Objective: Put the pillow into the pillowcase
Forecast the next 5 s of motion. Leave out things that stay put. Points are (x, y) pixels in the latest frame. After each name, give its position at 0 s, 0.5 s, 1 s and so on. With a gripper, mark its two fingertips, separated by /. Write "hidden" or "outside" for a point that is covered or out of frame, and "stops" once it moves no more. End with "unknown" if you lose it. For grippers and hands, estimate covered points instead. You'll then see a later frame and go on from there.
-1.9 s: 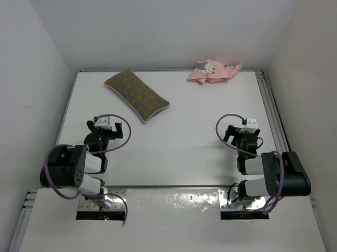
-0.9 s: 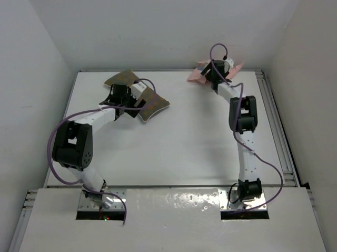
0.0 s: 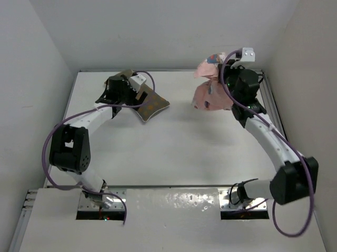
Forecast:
brown pillow with orange dots: (137, 95) (137, 95) (137, 95) (137, 95) (137, 95) (137, 95) (137, 95) (137, 95) (137, 95) (137, 93) (139, 87)
pink bunny-print pillowcase: (213, 87) (190, 129) (187, 130) (187, 130) (198, 119) (207, 124) (197, 142) (186, 149) (186, 149) (186, 149) (178, 145)
robot's left gripper: (129, 89)/(143, 101) (137, 92)/(151, 107) (162, 122)/(167, 139) (177, 133)/(179, 148) (170, 108)/(171, 109) (151, 106)/(152, 107) (135, 104)/(146, 121) (128, 107)/(141, 119) (138, 102)/(150, 114) (146, 107)/(149, 111) (146, 87)/(148, 89)
robot's right gripper: (219, 65)/(220, 65) (181, 104)/(198, 99) (213, 121)/(226, 126) (208, 135)/(214, 139) (222, 115)/(222, 115) (244, 105)/(244, 105) (233, 117)/(249, 126) (215, 122)/(225, 125) (197, 134)/(208, 136) (199, 133)/(204, 134) (185, 126)/(186, 126)

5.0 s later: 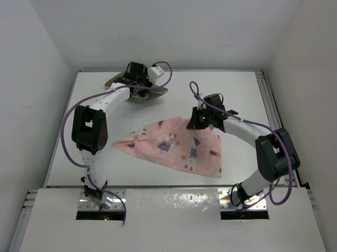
brown pillow with orange dots: (137, 87) (169, 81) (218, 87) (225, 129) (227, 148) (231, 146) (234, 145) stops
pink bunny-print pillowcase: (178, 145) (171, 144) (167, 143) (167, 143) (167, 143) (165, 136) (163, 125) (165, 122) (163, 122) (159, 122) (159, 122)
robot's left gripper: (147, 90)/(148, 91) (156, 63)/(158, 65) (217, 73)/(218, 76) (194, 112)/(195, 114) (175, 116)/(185, 128) (172, 127)/(173, 128) (171, 114)/(173, 125) (137, 116)/(145, 123) (124, 129)/(126, 130) (122, 100)/(127, 103) (178, 111)/(181, 116)
robot's right gripper: (188, 127)/(188, 127) (190, 114)/(204, 115) (240, 109)/(260, 118) (231, 121)/(244, 123) (212, 133)/(230, 133) (230, 143)/(230, 143) (224, 135)/(238, 138) (204, 115)/(215, 117) (199, 131)/(199, 131) (183, 148)/(189, 145) (205, 122)/(207, 123)

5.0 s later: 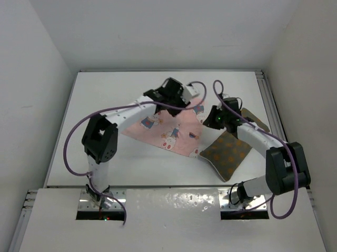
brown pillow with orange dots: (234, 145) (234, 145) (234, 145) (234, 145) (231, 142) (224, 138) (212, 134) (209, 132) (208, 130) (206, 129) (203, 129)
robot's left gripper: (176, 107)/(179, 112) (173, 124)/(179, 132) (173, 128)/(173, 129) (174, 118)/(175, 119) (172, 118)/(172, 119) (171, 120)/(172, 120) (172, 119)/(173, 119) (172, 119)/(172, 120) (170, 121)/(171, 122) (174, 121)/(175, 122) (174, 123)/(174, 124)
robot's right gripper: (203, 123)/(205, 124) (206, 126)/(209, 127) (199, 131)/(202, 132) (205, 119)/(221, 116) (226, 147)/(236, 149) (221, 123)/(221, 123) (197, 119)/(207, 125) (200, 132)/(213, 122) (202, 131)/(203, 131) (195, 120)/(196, 120) (195, 117)/(196, 116)

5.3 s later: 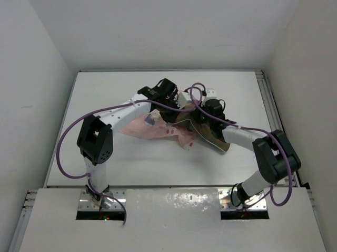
brown pillow with orange dots: (202, 129) (203, 132) (202, 131) (199, 130) (194, 130) (191, 131) (188, 132) (183, 133) (189, 129) (198, 122) (199, 133)
pink bunny-print pillowcase: (160, 120) (158, 120) (156, 121) (155, 120) (153, 120) (152, 122) (150, 124) (149, 122) (155, 119) (159, 115) (157, 119)
robot's left gripper: (175, 122)/(175, 123) (177, 120)/(181, 124) (173, 109)/(180, 117) (176, 125)/(177, 126) (187, 111)/(187, 112) (175, 121)/(176, 122) (170, 121)/(170, 121) (168, 117)/(169, 118) (182, 103)/(182, 104) (183, 109)/(183, 110) (179, 111)/(182, 117)
robot's right gripper: (193, 113)/(193, 113) (186, 119)/(202, 118) (218, 122)/(234, 129) (216, 133)/(229, 140) (204, 131)/(205, 131) (205, 124)/(221, 120) (184, 138)/(194, 125) (182, 130)/(183, 129) (192, 119)/(193, 118) (196, 111)/(198, 110) (192, 118)/(194, 117)

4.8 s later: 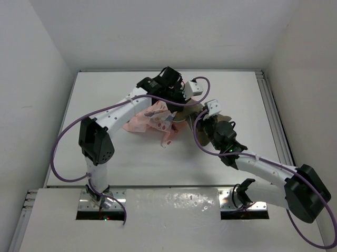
brown pillow with orange dots: (201, 121) (196, 146) (196, 147) (195, 147) (194, 146) (201, 138) (203, 135) (202, 135) (200, 136) (198, 137) (197, 138)
pink bunny-print pillowcase: (159, 115) (155, 123) (155, 123) (154, 123) (156, 122) (161, 122) (165, 119) (165, 117) stops
robot's left gripper: (182, 110)/(183, 111) (171, 109)/(176, 119) (169, 113)/(175, 121) (179, 120)/(183, 127) (183, 122)/(183, 123) (187, 120)/(187, 121) (195, 119)/(195, 120) (191, 120)/(191, 121) (188, 113)/(192, 123) (180, 116)/(182, 123) (171, 118)/(175, 126)
robot's right gripper: (194, 111)/(195, 110) (184, 133)/(199, 126) (192, 122)/(208, 118) (189, 136)/(198, 134) (192, 135)/(193, 135) (196, 120)/(197, 120) (200, 116)/(200, 116) (200, 122)/(201, 122) (202, 126)/(203, 126) (201, 125)/(201, 125) (199, 125)/(200, 125)

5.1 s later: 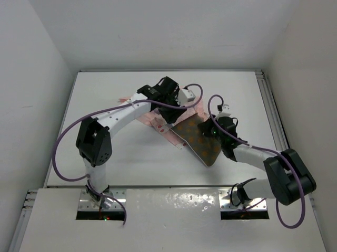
brown pillow with orange dots: (197, 138) (197, 138) (196, 137) (195, 136) (197, 130) (197, 133) (196, 138) stops
pink bunny-print pillowcase: (165, 115) (165, 115) (164, 115) (165, 113) (168, 109) (169, 111) (173, 114) (174, 109) stops
robot's left gripper: (170, 114)/(175, 122) (177, 116)/(183, 124) (178, 119)/(179, 120) (177, 118)/(177, 119) (184, 118)/(185, 119) (186, 120)/(186, 126) (165, 103)/(169, 111) (162, 134)/(166, 144) (169, 131)/(174, 144) (171, 140)/(174, 151) (171, 138)/(176, 150)
robot's right gripper: (199, 125)/(200, 125) (193, 123)/(209, 121) (190, 129)/(197, 128) (192, 124)/(193, 123) (192, 113)/(193, 113) (191, 114)/(193, 114) (191, 124)/(192, 124) (190, 120)/(191, 121) stops

